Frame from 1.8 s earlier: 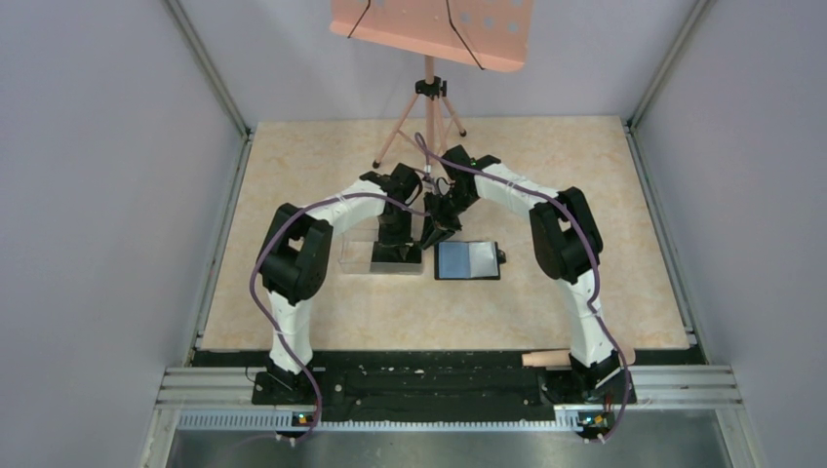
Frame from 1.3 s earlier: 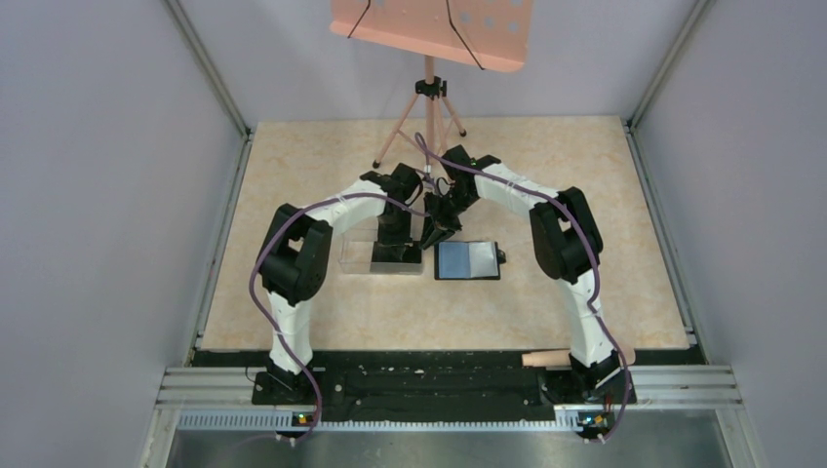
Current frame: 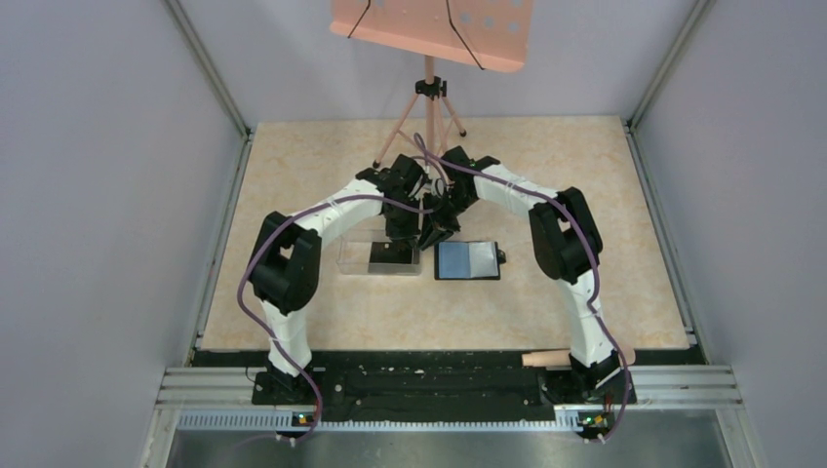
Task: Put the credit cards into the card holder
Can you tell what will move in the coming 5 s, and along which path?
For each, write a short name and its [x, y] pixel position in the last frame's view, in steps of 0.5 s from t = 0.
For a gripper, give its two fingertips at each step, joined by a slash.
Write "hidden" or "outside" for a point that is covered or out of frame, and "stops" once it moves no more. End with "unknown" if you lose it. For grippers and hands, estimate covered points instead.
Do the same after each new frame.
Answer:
clear plastic card box: [379, 252] [379, 252] [379, 252] [379, 252] [379, 252] [379, 252] [379, 252] [379, 252] [365, 252] [358, 252] [358, 252]
black credit card: [406, 249] [406, 249] [402, 243] [417, 234] [427, 226] [434, 222] [453, 235] [472, 248] stops
robot's left gripper: [413, 247]/[416, 247] [413, 249]/[413, 249] [401, 235]/[401, 235] [402, 233]/[402, 233] [425, 221]/[425, 221] [426, 220]/[426, 220] [421, 233]/[429, 227] [432, 244]/[441, 242] [410, 251]/[417, 249] [413, 250]/[422, 249] [433, 256]/[438, 255]
robot's right gripper: [419, 249]/[420, 249] [418, 249]/[420, 249] [416, 244]/[428, 246] [438, 225]/[454, 233] [437, 223]/[441, 229] [434, 223]/[434, 223] [445, 227]/[445, 227] [474, 247]/[474, 247] stops

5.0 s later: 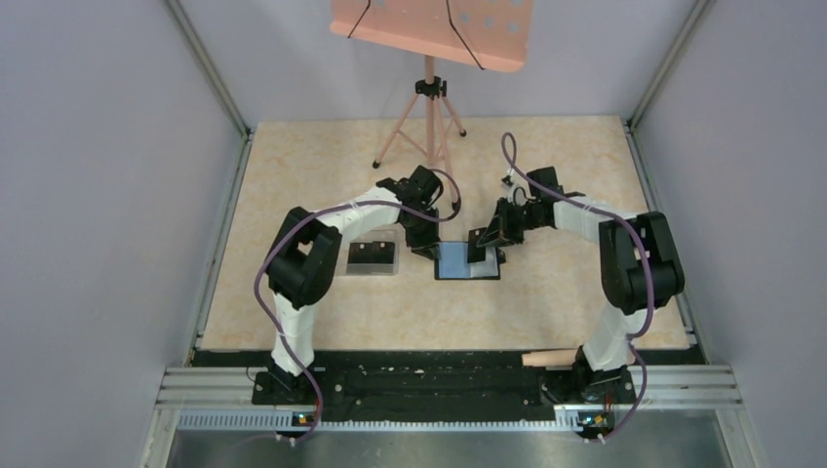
black credit card: [477, 246] [474, 249] [472, 253] [470, 256] [470, 260] [467, 260] [465, 260] [463, 260] [463, 260] [457, 260] [448, 261]
robot's right gripper: [478, 245]/[479, 245] [477, 249]/[477, 249] [474, 253]/[474, 253] [472, 255]/[473, 255] [472, 261]/[472, 261] [467, 260]/[467, 260] [456, 259]/[466, 263] [455, 258]/[476, 262] [459, 258]/[478, 261] [453, 260]/[465, 262] [449, 259]/[454, 260]

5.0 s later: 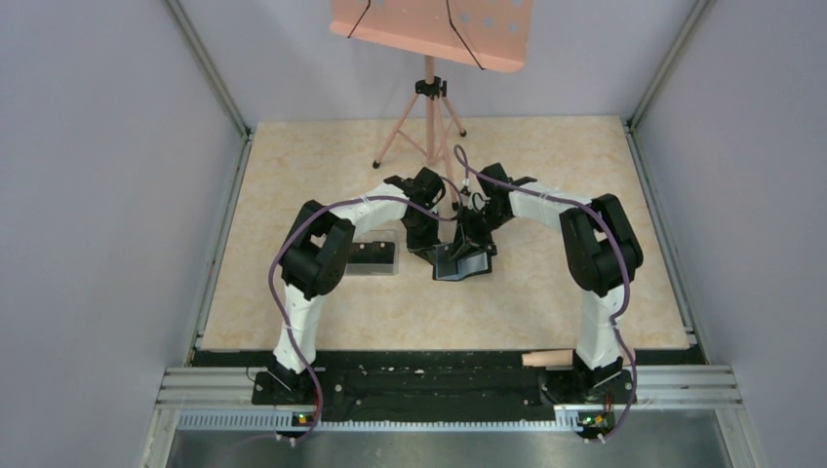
robot's left gripper: [434, 263]/[434, 263] [432, 258]/[441, 257] [439, 261]/[449, 259] [442, 260]/[451, 257] [442, 263]/[449, 261] [451, 261]/[452, 261] [444, 258]/[444, 258] [451, 256]/[459, 254] [464, 258]/[473, 255] [470, 255]/[481, 251] [443, 228]/[454, 225]
robot's right gripper: [449, 259]/[454, 260] [453, 261]/[466, 263] [460, 260]/[462, 261] [464, 265]/[464, 265] [465, 266]/[466, 266] [465, 266]/[466, 266] [473, 251]/[473, 251] [481, 242]/[482, 243] [480, 243]/[480, 243] [480, 241]/[480, 241] [466, 240]/[468, 241]

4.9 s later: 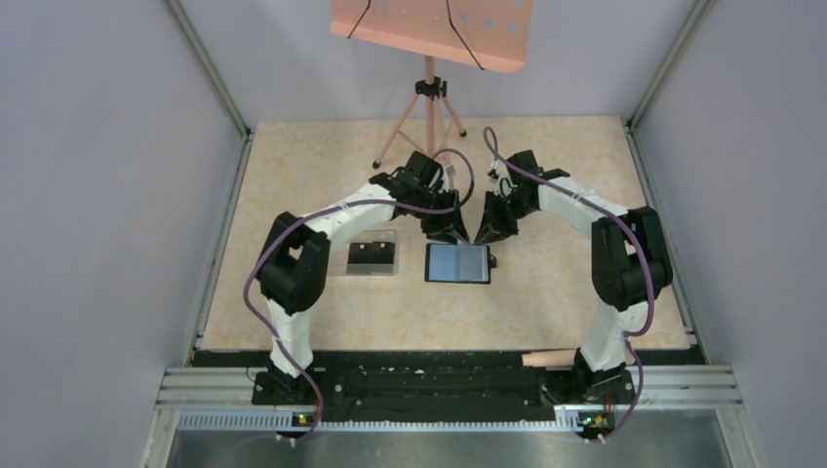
robot's left gripper: [456, 241]/[467, 238] [394, 233]/[405, 228] [368, 253]/[380, 249] [367, 258]/[378, 254] [379, 259]/[387, 256] [379, 259]/[381, 258] [379, 258]/[379, 258] [387, 251]/[387, 251] [381, 255]/[383, 255] stops
robot's right gripper: [475, 243]/[476, 243] [436, 237]/[440, 237] [406, 247]/[416, 251] [395, 254]/[403, 257] stops

